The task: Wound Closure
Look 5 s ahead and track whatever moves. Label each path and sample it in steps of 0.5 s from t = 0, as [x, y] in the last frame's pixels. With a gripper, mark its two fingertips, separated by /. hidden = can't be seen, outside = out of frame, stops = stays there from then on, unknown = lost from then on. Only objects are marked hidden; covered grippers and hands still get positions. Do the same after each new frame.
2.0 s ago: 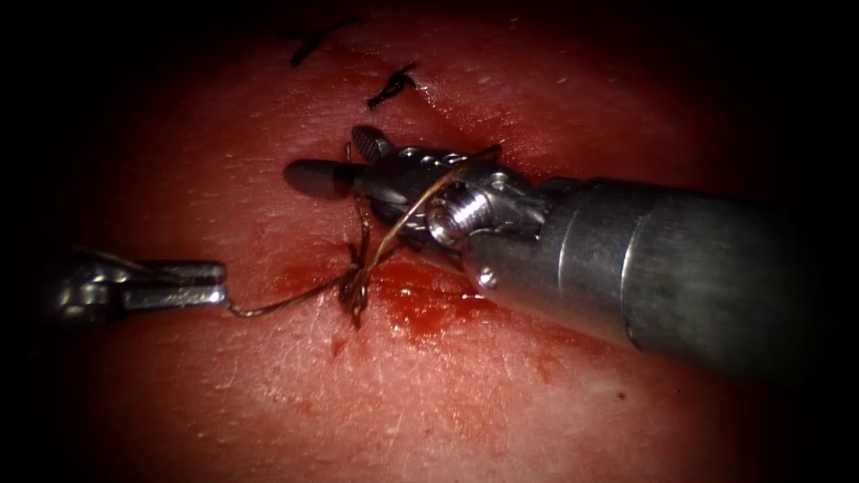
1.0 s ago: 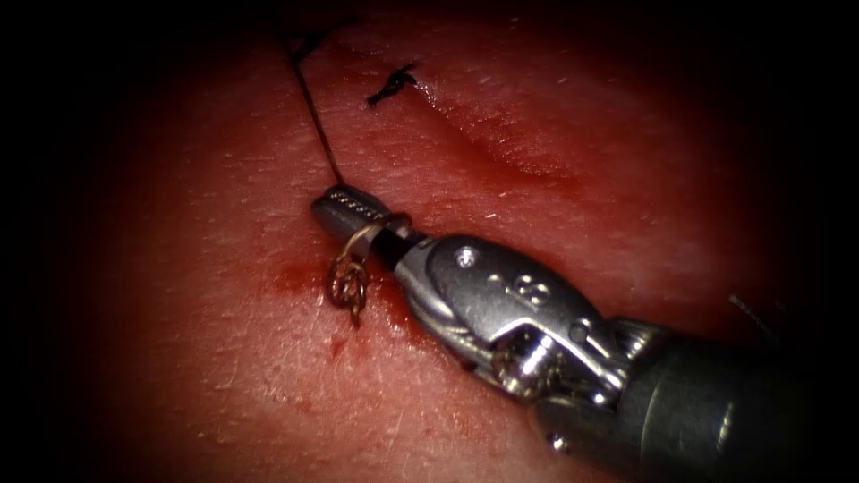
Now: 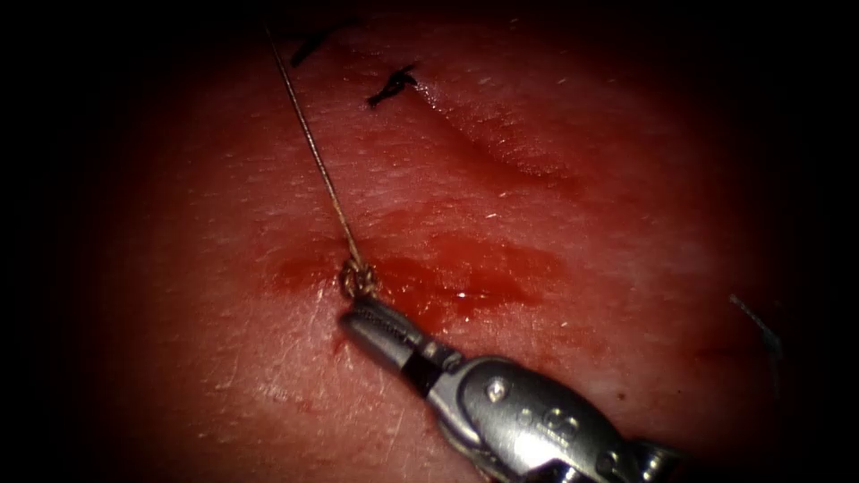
brown suture thread: [319, 164] [309, 186] [298, 209] [316, 224] [322, 209] [303, 210] [279, 217] hidden hidden hidden [372, 244]
brown suture knot: [358, 280] [362, 309] [366, 338] [359, 313] [356, 301] hidden hidden hidden hidden [356, 302] [356, 302]
right gripper: [342, 318]/[358, 302] [344, 352]/[360, 335] [345, 385]/[362, 368] [346, 438]/[403, 375] [389, 468]/[452, 380] [316, 377]/[378, 289] [212, 259]/[272, 174] [226, 247]/[272, 179] [245, 238]/[276, 187] [414, 247]/[447, 182] [651, 270]/[702, 168]

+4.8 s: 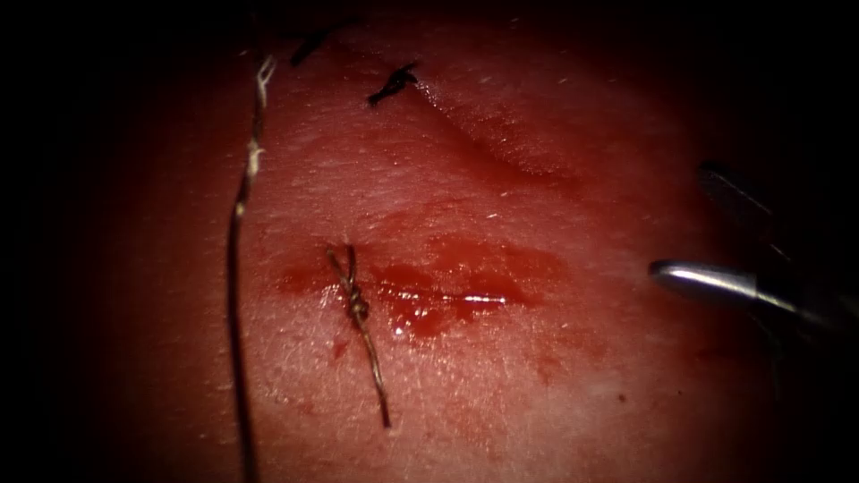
brown suture thread: [236, 241] [553, 241] [540, 136] [534, 94] stops
left gripper: outside [559, 96]/[566, 119] [494, 44]/[518, 115] [450, 87]/[481, 178] [418, 194]/[450, 286] [387, 301]/[419, 393] [380, 363]/[400, 419] [378, 378]/[386, 398] [360, 366]/[366, 388] [342, 355]/[347, 378] [303, 348]/[308, 371]
right gripper: [651, 270]/[702, 168] outside [693, 263]/[738, 181] [675, 269]/[724, 185] [645, 280]/[700, 190] [615, 291]/[675, 196] [587, 305]/[648, 205] [530, 321]/[579, 218] [427, 334]/[454, 235] [325, 348]/[329, 253] [291, 355]/[292, 259]

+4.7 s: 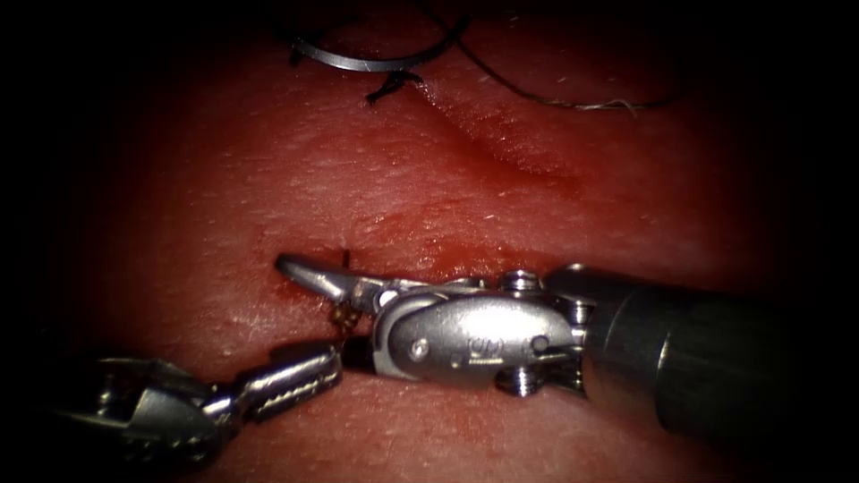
left gripper: [334, 350]/[340, 374] [282, 346]/[287, 370] [229, 343]/[235, 365] [149, 281]/[159, 309] [137, 189]/[164, 272] outside [130, 211]/[176, 389] [171, 210]/[219, 370] [299, 63]/[322, 136] [344, 21]/[365, 94] [350, 23]/[370, 105]
right gripper: [285, 353]/[279, 260] [296, 356]/[300, 258] [308, 360]/[320, 256] [388, 341]/[419, 223] [504, 289]/[555, 162] [531, 291]/[588, 165] [554, 291]/[612, 166] [540, 293]/[597, 169] [536, 290]/[592, 168] [535, 290]/[590, 169] [530, 293]/[585, 171]

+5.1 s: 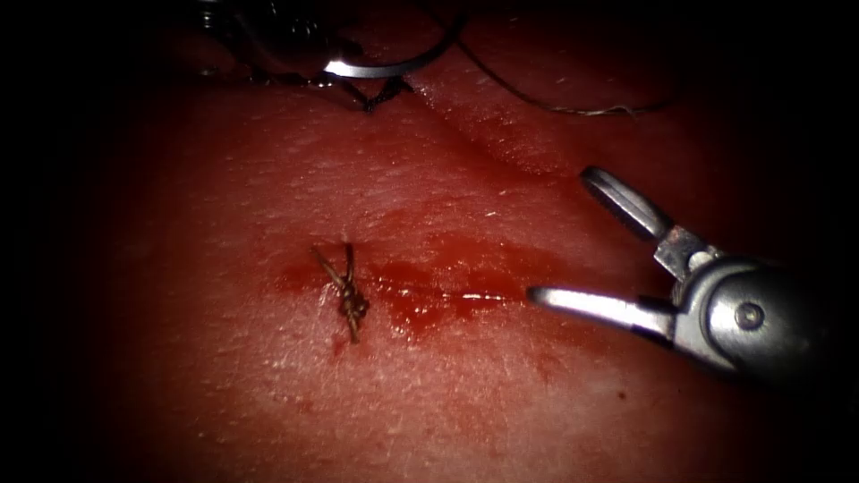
curved suture needle: [383, 64] [340, 105] [312, 130] [305, 132] [299, 128] [299, 127] [363, 162] [452, 191] [449, 170] stops
brown suture thread: [534, 102] [506, 94] [489, 89] [489, 89] [473, 69] [450, 32] [444, 43] [435, 76] [430, 67] [434, 74] [434, 76]
left gripper: [349, 24]/[369, 106] [305, 57]/[334, 155] [283, 74]/[325, 193] [261, 76]/[294, 202] [229, 104]/[230, 182] [244, 147]/[246, 176] [286, 199]/[292, 234] [349, 247]/[361, 285] [352, 236]/[363, 271] [350, 239]/[362, 273] [348, 241]/[360, 274]
right gripper: [529, 294]/[584, 172] [525, 285]/[582, 172] [516, 282]/[562, 196] [498, 294]/[536, 230] [485, 308]/[535, 227] [484, 292]/[517, 237] [479, 276]/[506, 246] [447, 266]/[507, 224] [401, 204]/[477, 182] [384, 148]/[463, 137] [376, 126]/[456, 122]

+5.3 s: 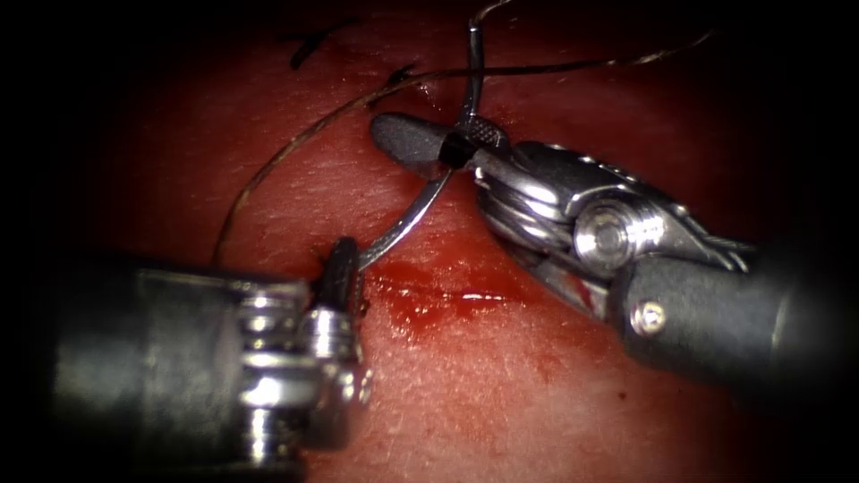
curved suture needle: [442, 170] [442, 181] [489, 209] [514, 193] [486, 160] [455, 218] [450, 300] [461, 321] [467, 320] [471, 241] [473, 213]
brown suture thread: [432, 74] [429, 82] [450, 121] [526, 174] [525, 171] [534, 192] [579, 222] [586, 253] [586, 250] [542, 192] [540, 183]
brown suture knot: [350, 302] [350, 302] [350, 302] [350, 302] [350, 302] [353, 300] [356, 299] [357, 302] [358, 305] [365, 316] [361, 317]
left gripper: [346, 240]/[358, 272] [322, 215]/[349, 288] [294, 281]/[276, 448] [405, 335]/[405, 477] [413, 285]/[431, 403] [398, 302]/[419, 427] [377, 305]/[400, 440] [384, 311]/[406, 446] [399, 317]/[421, 450] [444, 333]/[463, 461] [440, 334]/[457, 462]
right gripper: [372, 126]/[454, 125] [400, 127]/[434, 126] [434, 127]/[451, 96] [450, 127]/[458, 80] [422, 109]/[431, 57] [385, 177]/[392, 129] [377, 254]/[384, 213] [393, 281]/[401, 243] [400, 291]/[408, 252] [406, 221]/[414, 179] [416, 191]/[427, 149]

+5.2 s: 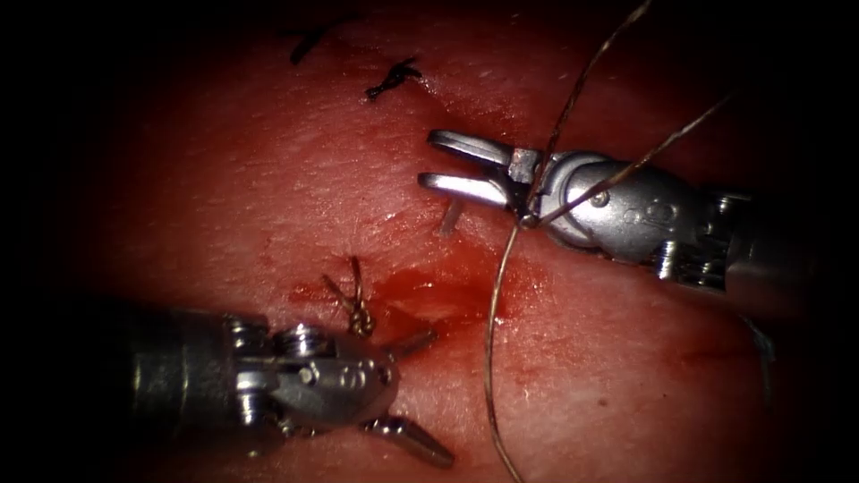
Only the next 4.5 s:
curved suture needle: [471, 204] [451, 194] [439, 187] [435, 184] [433, 179] [428, 186] [421, 201] [418, 218] [421, 239] [423, 260]
brown suture thread: [537, 185] [504, 206] [486, 205] [479, 192] [478, 184] [474, 185] [467, 191] [463, 199] [464, 210] [465, 221]
brown suture knot: [358, 318] [355, 317] [354, 317] [354, 316] [354, 314] [352, 316] [348, 320] [345, 322] stops
left gripper: [436, 334]/[451, 463] [427, 333]/[439, 463] [422, 333]/[435, 463] [421, 332]/[435, 462] [421, 331]/[435, 461] [420, 333]/[433, 462] [418, 336]/[430, 466] [415, 337]/[426, 468] [409, 335]/[419, 466] [404, 332]/[413, 465]
right gripper: [419, 180]/[429, 137] [402, 149]/[410, 115] [390, 130]/[399, 101] [384, 120]/[393, 92] [381, 110]/[388, 83] [373, 121]/[381, 98] [360, 146]/[371, 129] [354, 167]/[366, 149] [357, 183]/[369, 151] [360, 199]/[372, 153]

